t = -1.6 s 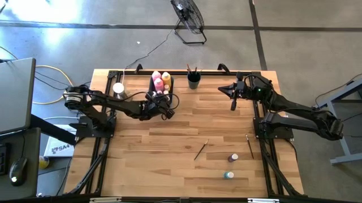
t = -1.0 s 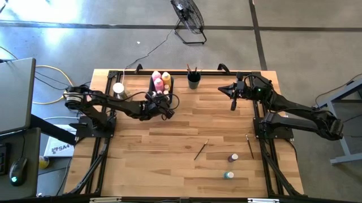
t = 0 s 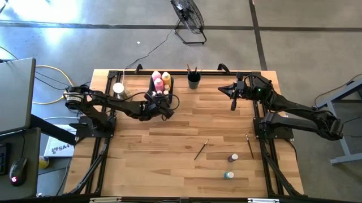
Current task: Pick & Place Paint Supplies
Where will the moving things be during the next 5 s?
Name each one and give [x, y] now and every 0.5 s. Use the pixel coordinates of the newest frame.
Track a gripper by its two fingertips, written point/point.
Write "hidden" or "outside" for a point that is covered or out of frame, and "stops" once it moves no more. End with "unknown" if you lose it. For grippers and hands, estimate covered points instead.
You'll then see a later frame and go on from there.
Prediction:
robot's left gripper: [166, 96]/[169, 99] [164, 95]/[168, 99] [163, 95]/[169, 100] [163, 94]/[169, 100] [168, 91]/[174, 97] [172, 89]/[177, 96] [173, 90]/[178, 97] [173, 90]/[178, 97] [175, 92]/[179, 99] [168, 90]/[173, 98] [157, 91]/[162, 99]

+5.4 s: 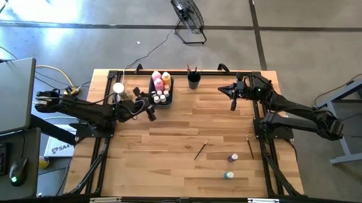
robot's left gripper: [157, 93]/[161, 100] [157, 93]/[161, 100] [157, 93]/[161, 100] [157, 93]/[161, 100] [157, 93]/[161, 100] [155, 94]/[160, 102] [155, 94]/[159, 102] [155, 94]/[159, 102] [157, 98]/[161, 106] stops
robot's right gripper: [218, 88]/[218, 88] [218, 88]/[218, 88] [218, 88]/[218, 88] [218, 88]/[218, 88] [218, 88]/[218, 88] [217, 90]/[217, 90] [222, 91]/[222, 91] [218, 109]/[218, 109] [225, 129]/[225, 129] [245, 120]/[245, 120] [245, 128]/[245, 128]

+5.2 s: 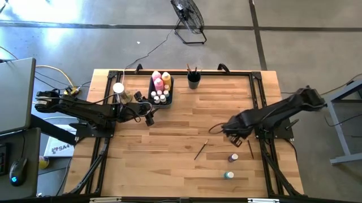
robot's right gripper: [243, 134]/[243, 134] [248, 135]/[248, 135] [250, 136]/[250, 136] [250, 140]/[250, 140] [237, 141]/[237, 141] [242, 135]/[242, 135] [249, 143]/[249, 143] [245, 137]/[245, 137] [242, 136]/[242, 136] [248, 142]/[248, 142] [251, 149]/[251, 149]

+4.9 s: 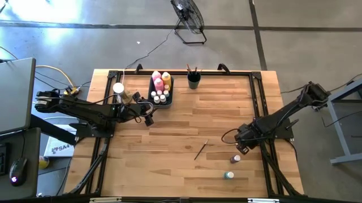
robot's right gripper: [250, 147]/[250, 147] [251, 147]/[251, 147] [251, 147]/[251, 147] [245, 140]/[245, 139] [237, 131]/[237, 131] [245, 123]/[245, 123] [245, 123]/[245, 123] [249, 124]/[249, 124] [248, 126]/[248, 126] [248, 126]/[248, 126] [245, 131]/[245, 131]

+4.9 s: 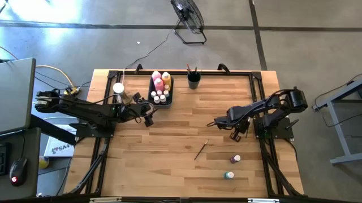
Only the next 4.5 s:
thin black paintbrush: [249, 127] hidden hidden hidden hidden hidden [236, 111] hidden hidden hidden
robot's left gripper: [155, 101]/[158, 109] [155, 102]/[158, 109] [155, 102]/[158, 109] [155, 102]/[158, 109] [155, 102]/[158, 109] [155, 102]/[158, 109] [155, 102]/[158, 109] [155, 102]/[158, 109] [155, 101]/[158, 108] [148, 87]/[154, 94]
robot's right gripper: [246, 128]/[246, 128] [240, 142]/[240, 142] [248, 137]/[248, 137] [249, 133]/[249, 133] [243, 128]/[243, 128] [232, 120]/[232, 120] [221, 119]/[221, 119] [218, 108]/[218, 108] [217, 101]/[217, 101] [216, 99]/[216, 99]

